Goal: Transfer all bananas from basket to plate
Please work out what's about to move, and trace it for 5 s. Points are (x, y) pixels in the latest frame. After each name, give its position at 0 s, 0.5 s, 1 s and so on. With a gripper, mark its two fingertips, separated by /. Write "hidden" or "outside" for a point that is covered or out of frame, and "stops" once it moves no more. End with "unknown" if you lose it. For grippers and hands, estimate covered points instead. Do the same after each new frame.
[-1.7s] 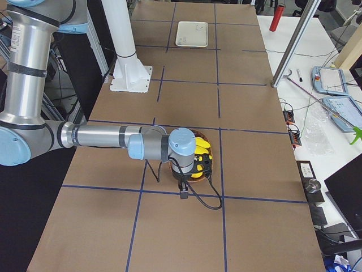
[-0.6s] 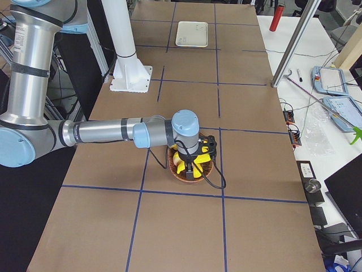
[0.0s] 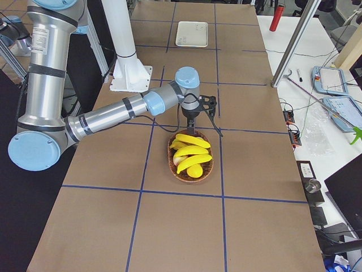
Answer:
yellow banana: (193, 141) (193, 141) (193, 141) (193, 141) (193, 141) (193, 141) (194, 140) (195, 138) (196, 132) (198, 116) (201, 98)
robot's right gripper: (193, 118)/(192, 134) (193, 109)/(190, 123) (193, 119)/(191, 132) (191, 126)/(188, 139) (189, 130)/(186, 142) (189, 133)/(186, 143) (188, 135)/(186, 144) (188, 137)/(187, 143) (189, 129)/(188, 135) (193, 114)/(192, 120) (198, 94)/(198, 100)

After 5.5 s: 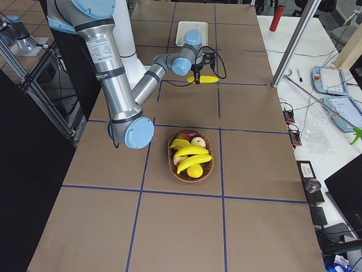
yellow banana: (203, 79) (204, 70) (204, 64) (204, 59) (204, 53) (203, 51) stops
robot's left gripper: outside/(204, 3) (212, 4)/(210, 7) (212, 15)/(211, 18) (213, 23)/(213, 24) (213, 25)/(216, 25) (211, 34)/(214, 34) (208, 42)/(211, 41) (205, 49)/(208, 49) (204, 52)/(206, 52) stops
robot's right gripper: (198, 77)/(198, 83) (198, 69)/(199, 74) (198, 64)/(198, 70) (197, 55)/(197, 61) (196, 51)/(197, 56) (196, 49)/(196, 55) (196, 48)/(196, 54) (195, 48)/(196, 53) (195, 48)/(196, 53) (195, 48)/(195, 53) (195, 44)/(195, 56)

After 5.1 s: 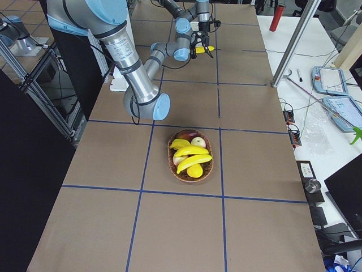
yellow banana: (203, 49) (202, 41) (201, 33) (200, 25) (197, 24) stops
robot's left gripper: (205, 53)/(206, 53) (207, 49)/(208, 49) (209, 39)/(210, 40) (204, 27)/(204, 29) (200, 25)/(200, 27) (198, 26)/(199, 27) (198, 25)/(199, 27) (201, 18)/(202, 23) (204, 14)/(205, 18) stops
robot's right gripper: (195, 44)/(195, 56) (199, 46)/(199, 58) (207, 56)/(205, 68) (210, 71)/(211, 82) (212, 79)/(214, 91) (211, 81)/(214, 93) (210, 82)/(213, 94) (210, 84)/(213, 95) (209, 95)/(214, 106) (199, 118)/(207, 130) (188, 133)/(196, 145)

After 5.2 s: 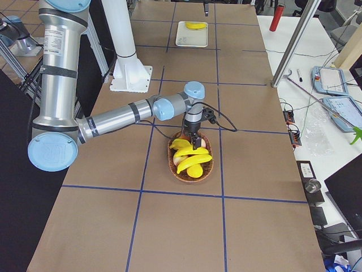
yellow banana: (191, 150) (191, 150) (191, 150) (191, 150) (195, 145) (204, 131) (205, 112) (206, 93) (207, 74) (205, 63) (203, 56)
robot's left gripper: (205, 12)/(206, 16) (205, 12)/(206, 16) (205, 12)/(206, 16) (205, 12)/(206, 16) (205, 12)/(206, 16) (205, 12)/(206, 16) (207, 12)/(208, 16) (210, 15)/(211, 18) (210, 25)/(214, 26) (210, 32)/(216, 31) (208, 38)/(215, 38)
robot's right gripper: (187, 136)/(194, 149) (186, 143)/(193, 156) (186, 145)/(191, 156) (185, 147)/(190, 155) (189, 146)/(192, 152) (196, 131)/(199, 137) (204, 106)/(205, 112) (203, 83)/(204, 89) (201, 71)/(201, 77) (197, 57)/(197, 63) (195, 52)/(195, 58)

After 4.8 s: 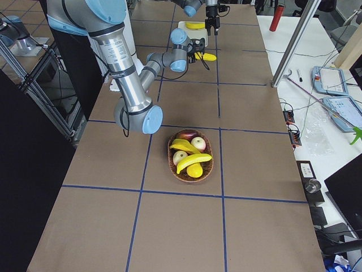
yellow banana: (204, 57) (203, 55) (203, 54) (202, 52) (202, 51) (201, 50) (202, 50) (202, 50) (202, 50) (203, 44) (204, 38)
robot's left gripper: (209, 36)/(215, 35) (207, 41)/(214, 41) (202, 48)/(208, 48) (200, 51)/(207, 51) (201, 52)/(207, 53) (202, 53)/(206, 53) (203, 53)/(206, 53) (203, 53)/(206, 54) (203, 53)/(206, 53) (207, 50)/(209, 50) (209, 42)/(211, 43)
robot's right gripper: (196, 53)/(196, 59) (194, 50)/(194, 56) (194, 48)/(193, 55) (194, 48)/(193, 54) (193, 47)/(193, 53) (193, 46)/(192, 53) (192, 46)/(192, 53) (193, 45)/(192, 54) (194, 43)/(193, 57) (199, 51)/(198, 64) (201, 60)/(200, 71)

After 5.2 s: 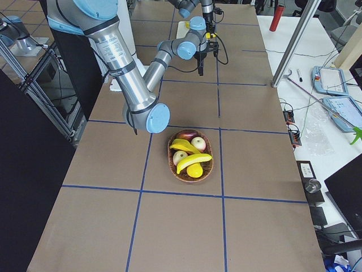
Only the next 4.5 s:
yellow banana: (205, 35) (198, 29) stops
robot's left gripper: (208, 37)/(211, 39) (203, 30)/(205, 32) (200, 29)/(202, 31) (199, 30)/(201, 32) (199, 29)/(201, 32) (200, 23)/(203, 27) (201, 22)/(203, 25) (202, 21)/(204, 24) stops
robot's right gripper: (201, 63)/(201, 75) (204, 72)/(206, 83) (204, 73)/(206, 84) (204, 73)/(206, 84) (204, 73)/(206, 84) (205, 73)/(207, 84) (208, 78)/(211, 89) (205, 97)/(210, 109) (191, 114)/(193, 127) (189, 124)/(187, 138)

